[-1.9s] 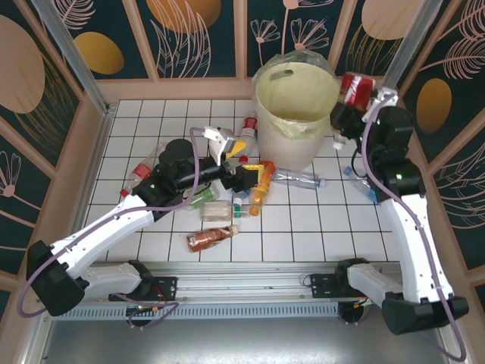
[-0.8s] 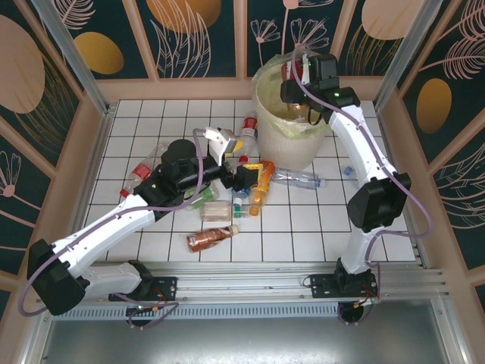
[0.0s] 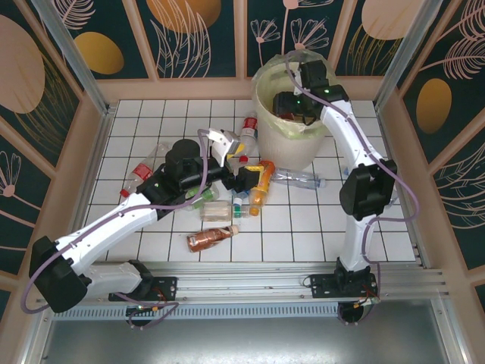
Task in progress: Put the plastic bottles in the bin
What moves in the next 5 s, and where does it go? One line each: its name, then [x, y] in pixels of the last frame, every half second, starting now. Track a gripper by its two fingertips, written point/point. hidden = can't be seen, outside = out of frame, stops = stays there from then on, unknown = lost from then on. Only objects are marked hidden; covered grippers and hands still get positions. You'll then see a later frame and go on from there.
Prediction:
orange bottle: [260, 187] [260, 187] [260, 187] [260, 187] [260, 187] [262, 187] [264, 183] [266, 167] [274, 126] [281, 84] [283, 73]
robot's left gripper: [245, 147]/[263, 168] [245, 148]/[263, 169] [244, 148]/[262, 169] [235, 159]/[255, 175] [222, 185]/[239, 204] [222, 184]/[238, 204] [222, 184]/[238, 204] [222, 183]/[238, 203] [220, 159]/[238, 181] [234, 130]/[254, 148] [241, 134]/[260, 152]
robot's right gripper: [278, 107]/[297, 108] [279, 96]/[300, 98] [288, 98]/[311, 99] [278, 152]/[299, 153] [263, 184]/[282, 190] [253, 194]/[272, 201] [252, 192]/[268, 196] [254, 184]/[269, 184] [247, 156]/[261, 152] [269, 101]/[286, 98] [279, 77]/[296, 75]

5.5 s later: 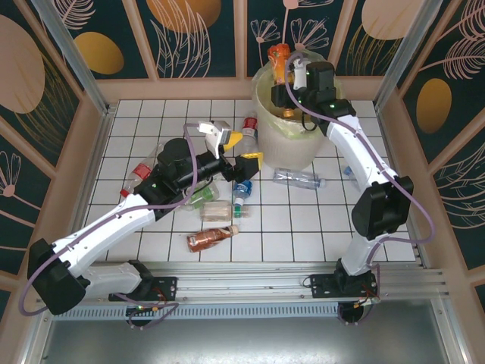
orange bottle: [283, 77] [283, 97] [300, 107] [306, 108] stops
blue-capped water bottle: [371, 187] [371, 187] [371, 187] hidden [371, 187] [371, 187] [371, 187] [369, 187] [362, 188] [353, 188] [349, 187]
robot's left gripper: [243, 136]/[262, 154] [243, 137]/[262, 155] [244, 138]/[262, 157] [247, 141]/[263, 165] [248, 144]/[264, 168] [250, 145]/[265, 170] [253, 148]/[267, 172] stops
robot's right gripper: [275, 91]/[291, 89] [273, 92]/[291, 90] [274, 93]/[293, 91] [292, 108]/[313, 105] [342, 125]/[366, 135] [366, 144]/[387, 163] [367, 155]/[388, 172] [365, 164]/[386, 180] [352, 166]/[373, 182] [342, 169]/[364, 183] [340, 178]/[359, 190]

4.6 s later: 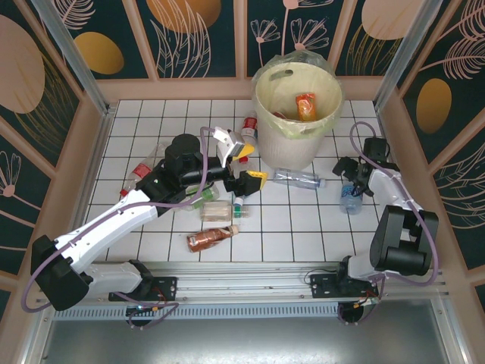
blue-capped water bottle: [352, 188] [349, 187] [347, 185] [356, 167] [365, 107] [338, 74] [317, 86] [300, 105] [289, 115] stops
robot's left gripper: [254, 150]/[267, 174] [255, 151]/[267, 175] [255, 151]/[267, 175] [255, 151]/[267, 175] [246, 143]/[261, 168] [230, 136]/[252, 155] [235, 137]/[257, 155] [238, 140]/[260, 158] [239, 141]/[260, 159] [242, 140]/[262, 162] [224, 169]/[246, 185]
robot's right gripper: [340, 171]/[362, 185] [339, 180]/[358, 192] [340, 182]/[357, 192] [350, 159]/[366, 169] [354, 103]/[373, 111] [327, 77]/[348, 79] [301, 85]/[319, 85] [295, 97]/[318, 96] [298, 87]/[321, 87] [299, 109]/[321, 107] [284, 167]/[300, 160]

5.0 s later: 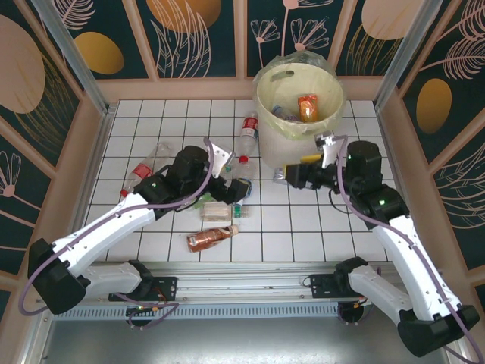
brown coffee bottle: [211, 238] [211, 238] [211, 238] [213, 243] [229, 232] [260, 206] [274, 197] [287, 170] [305, 129] [312, 111] [312, 109]
robot's left gripper: [224, 169]/[246, 184] [205, 204]/[228, 215] [198, 231]/[221, 240] [200, 245]/[220, 255] [216, 241]/[229, 247] [254, 213]/[265, 220] [271, 202]/[281, 209] [272, 196]/[289, 207] [258, 170]/[276, 190] [250, 165]/[270, 185] [253, 167]/[274, 186]
robot's right gripper: [284, 167]/[301, 160] [283, 187]/[297, 179] [282, 187]/[297, 180] [282, 188]/[296, 180] [286, 181]/[302, 179] [280, 165]/[292, 166] [270, 170]/[279, 170] [275, 160]/[282, 160] [298, 106]/[309, 104] [331, 65]/[343, 66] [316, 77]/[327, 75]

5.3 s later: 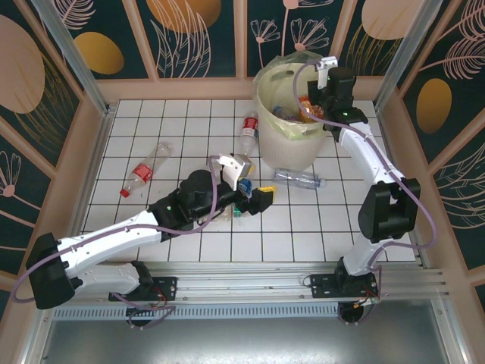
brown coffee bottle: [312, 108] [306, 111] [300, 113] stops
clear bluish bottle: [299, 179] [299, 179] [299, 179] [299, 179] [299, 179] [299, 179] [295, 181] [291, 183] [287, 185] [276, 190] [272, 191]
robot's left gripper: [254, 168]/[275, 187] [254, 168]/[275, 187] [254, 169]/[275, 188] [256, 178]/[275, 201] [257, 181]/[274, 205] [257, 181]/[275, 205] [258, 183]/[275, 206] [258, 185]/[275, 208] stops
robot's right gripper: [315, 82]/[325, 80] [306, 89]/[325, 85] [317, 75]/[338, 73] [317, 129]/[337, 129] [306, 169]/[324, 172] [322, 170]/[334, 178] [320, 167]/[328, 173] [309, 169]/[318, 175] [296, 180]/[307, 183] [276, 191]/[291, 191] [264, 198]/[281, 195]

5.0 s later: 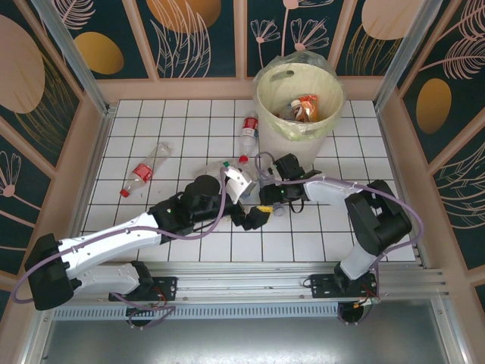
clear bluish bottle: [272, 191] [270, 179] [267, 166] [283, 127] [300, 87] [312, 92] [319, 105] stops
robot's left gripper: [255, 185]/[271, 208] [250, 185]/[268, 209] [244, 175]/[263, 197] [240, 165]/[260, 186] [242, 166]/[262, 187] [245, 168]/[266, 188] [245, 168]/[266, 188] [234, 172]/[258, 189] [225, 189]/[247, 207] [223, 198]/[241, 218] [217, 204]/[233, 222]
robot's right gripper: [264, 198]/[281, 194] [265, 198]/[279, 194] [260, 179]/[273, 174] [260, 129]/[272, 123] [289, 86]/[305, 83] [304, 95]/[320, 93] [309, 96]/[331, 95] [309, 101]/[331, 98] [295, 147]/[312, 143] [289, 162]/[304, 158] [288, 164]/[304, 159]

